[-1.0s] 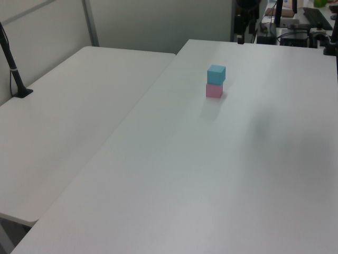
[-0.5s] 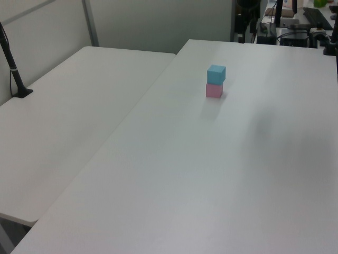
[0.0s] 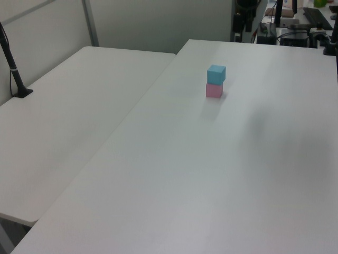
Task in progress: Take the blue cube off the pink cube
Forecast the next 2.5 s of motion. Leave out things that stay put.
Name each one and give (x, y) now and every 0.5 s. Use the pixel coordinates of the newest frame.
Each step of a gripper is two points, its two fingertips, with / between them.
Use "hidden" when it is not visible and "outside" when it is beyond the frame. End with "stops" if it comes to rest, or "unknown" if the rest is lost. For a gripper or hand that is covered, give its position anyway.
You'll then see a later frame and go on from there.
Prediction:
blue cube: (216, 75) (216, 75) (216, 75) (216, 74) (206, 82) (201, 106)
robot gripper: (238, 42)/(248, 32) (230, 58)/(237, 46) (222, 73)/(229, 61) (217, 77)/(222, 67) (208, 86)/(212, 77) (202, 108)/(208, 96)

